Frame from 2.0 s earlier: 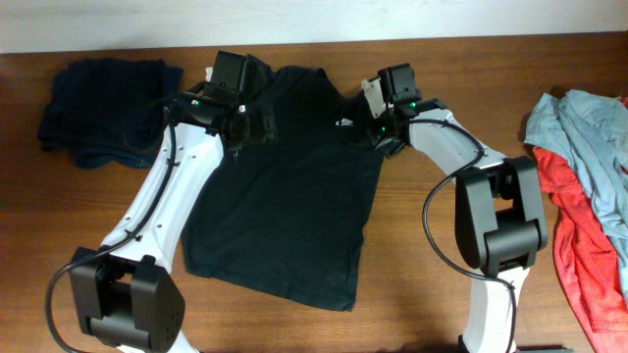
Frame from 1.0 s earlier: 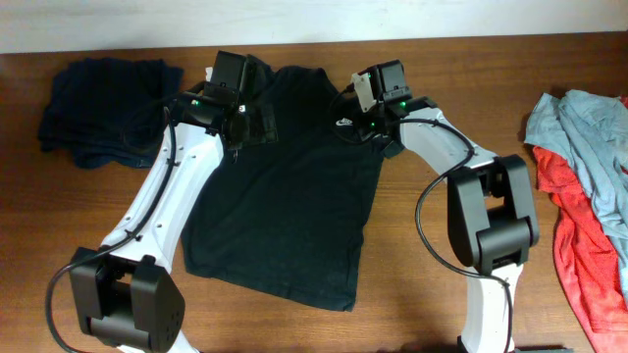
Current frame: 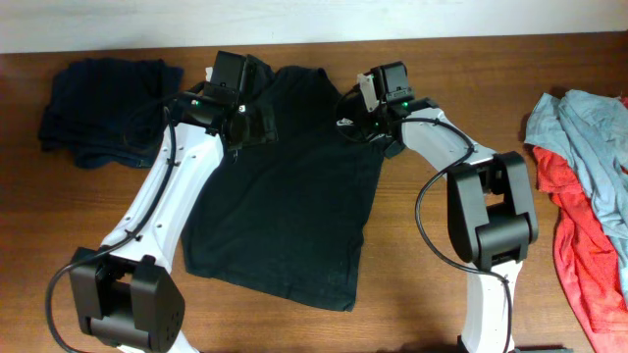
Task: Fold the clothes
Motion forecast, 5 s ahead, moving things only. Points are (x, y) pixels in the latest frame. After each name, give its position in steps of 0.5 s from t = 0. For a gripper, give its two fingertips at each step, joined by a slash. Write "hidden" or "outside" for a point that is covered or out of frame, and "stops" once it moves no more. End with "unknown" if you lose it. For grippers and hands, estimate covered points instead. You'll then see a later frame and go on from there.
black T-shirt with white logo: (285, 184) (285, 184) (285, 184) (285, 184) (285, 184) (285, 184) (285, 184) (288, 183) (295, 181) (308, 176) (308, 176)
robot's right gripper: (364, 121)/(381, 114) (364, 121)/(382, 113) (360, 122)/(377, 116) (359, 121)/(376, 115) (358, 121)/(374, 116) (369, 116)/(370, 116) (385, 103)/(385, 103) (401, 95)/(411, 91) (412, 87)/(434, 80) (428, 65)/(465, 55) (410, 111)/(410, 111)

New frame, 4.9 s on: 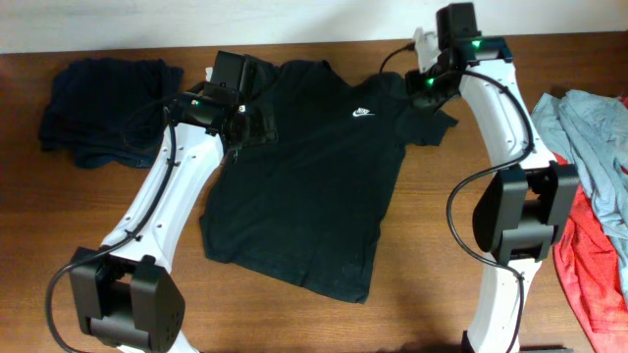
black T-shirt with white logo: (308, 176) (308, 176) (308, 176) (308, 176) (308, 176) (308, 176) (308, 176) (311, 176) (336, 180) (364, 185) (377, 186)
robot's right gripper: (411, 99)/(415, 98) (418, 133)/(418, 133) (420, 144)/(420, 144) (432, 152)/(432, 152) (411, 131)/(411, 131) (370, 179)/(370, 179) (372, 220)/(372, 220) (373, 241)/(374, 241) (410, 238)/(410, 238) (459, 225)/(460, 225) (470, 208)/(483, 211)

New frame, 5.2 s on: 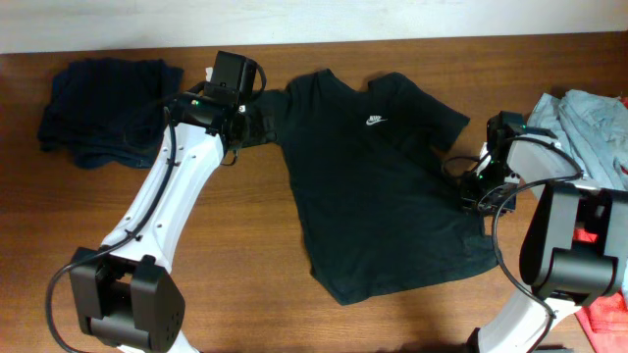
black T-shirt with white logo: (379, 185) (379, 185) (379, 185) (379, 185) (379, 185) (379, 185) (378, 185) (372, 183) (365, 178) (360, 176) (360, 176)
robot's left gripper: (216, 136)/(264, 127) (218, 127)/(266, 117) (259, 74)/(259, 74) (272, 78)/(273, 78) (269, 90)/(269, 90) (269, 107)/(270, 107) (242, 112)/(243, 112) (223, 126)/(224, 126) (212, 156)/(214, 156) (223, 180)/(223, 180) (219, 157)/(219, 157)
robot's right gripper: (465, 210)/(481, 214) (464, 190)/(483, 196) (456, 191)/(456, 191) (446, 227)/(446, 227) (448, 235)/(448, 235) (448, 235)/(448, 235) (452, 236)/(452, 236) (456, 229)/(456, 229) (466, 193)/(466, 194) (477, 163)/(478, 163) (465, 158)/(465, 158)

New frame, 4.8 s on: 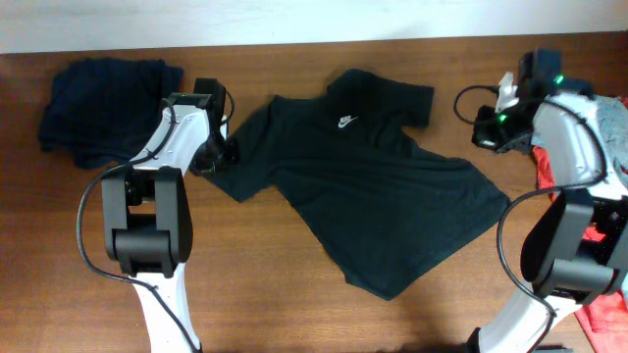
black T-shirt with white logo: (360, 176) (360, 176) (360, 176) (362, 177) (369, 179) (362, 175) (351, 169) stops
robot's left gripper: (221, 172)/(221, 172) (221, 148)/(221, 148) (246, 111)/(246, 111) (261, 118)/(261, 118) (251, 119)/(251, 119) (229, 150)/(229, 150) (220, 177)/(220, 177) (218, 196)/(218, 196) (223, 152)/(223, 152) (206, 131)/(232, 126) (211, 135)/(237, 131)
robot's right gripper: (477, 143)/(478, 143) (423, 194)/(423, 194) (406, 232)/(407, 232) (408, 235)/(408, 235) (433, 250)/(433, 250) (453, 217)/(453, 217) (458, 189)/(459, 189) (463, 163)/(463, 163) (473, 132)/(473, 132) (449, 187)/(449, 187) (423, 225)/(424, 225)

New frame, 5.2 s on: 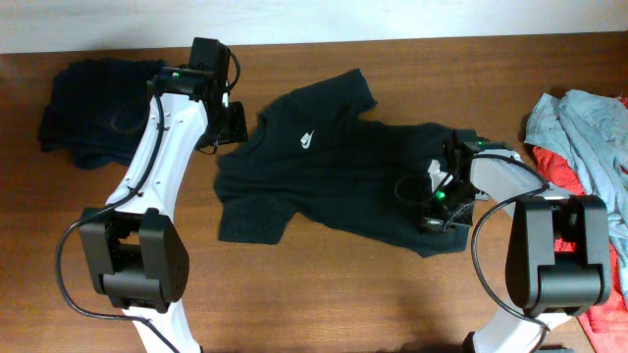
black T-shirt with white logo: (348, 169) (353, 182) (353, 182) (353, 182) (353, 182) (353, 182) (353, 182) (353, 182) (351, 181) (342, 176) (341, 175)
robot's left gripper: (213, 139)/(238, 135) (216, 158)/(242, 154) (247, 111)/(257, 110) (301, 83)/(301, 83) (306, 96)/(306, 96) (307, 100)/(307, 100) (307, 100)/(307, 100) (304, 103)/(304, 103) (294, 101)/(294, 101) (262, 94)/(262, 94) (257, 69)/(257, 69)
robot's right gripper: (424, 234)/(424, 234) (435, 264)/(435, 264) (435, 266)/(436, 267) (438, 223)/(445, 225) (425, 205)/(468, 219) stops

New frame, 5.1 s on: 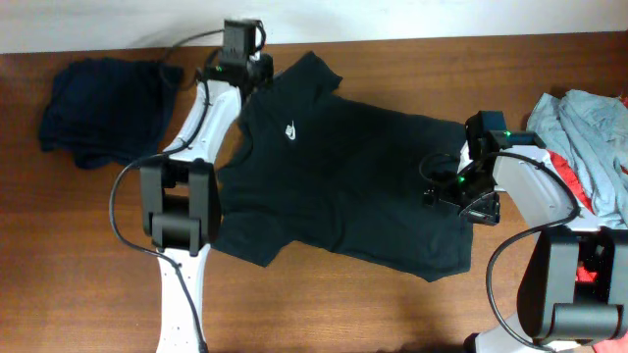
black T-shirt with white logo: (341, 175) (341, 175) (341, 175) (341, 175) (341, 175) (341, 175) (347, 171) (358, 166) stops
robot's left gripper: (254, 64)/(254, 64) (225, 88)/(251, 87) (208, 89)/(254, 87) (208, 89)/(254, 87) (208, 89)/(254, 87) (208, 89)/(254, 87) (208, 89)/(254, 87) (208, 89)/(253, 87) (208, 89)/(253, 87) (208, 89)/(253, 87) (204, 123)/(248, 123)
robot's right gripper: (425, 205)/(468, 219) (425, 202)/(468, 215) (441, 168)/(442, 169) (457, 113)/(458, 113) (448, 134)/(449, 134) (447, 130)/(447, 130) (452, 118)/(452, 118) (462, 104)/(462, 104) (484, 66)/(495, 68) (513, 67)/(552, 79) (501, 124)/(551, 141)

